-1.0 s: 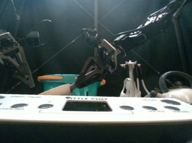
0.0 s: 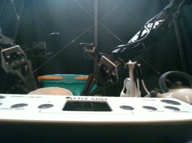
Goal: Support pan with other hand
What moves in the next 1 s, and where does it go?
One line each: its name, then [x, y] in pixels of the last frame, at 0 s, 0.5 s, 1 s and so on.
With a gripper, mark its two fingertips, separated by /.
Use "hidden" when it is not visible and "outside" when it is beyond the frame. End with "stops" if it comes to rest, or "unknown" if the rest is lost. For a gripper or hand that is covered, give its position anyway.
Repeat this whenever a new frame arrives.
beige toy pan: [52, 97] [52, 95] [48, 86]
left gripper: [36, 95]/[32, 96] [45, 95]/[43, 96] [45, 84]/[42, 85]
right gripper: [82, 101]/[82, 98] [81, 101]/[80, 97] [77, 91]/[75, 87]

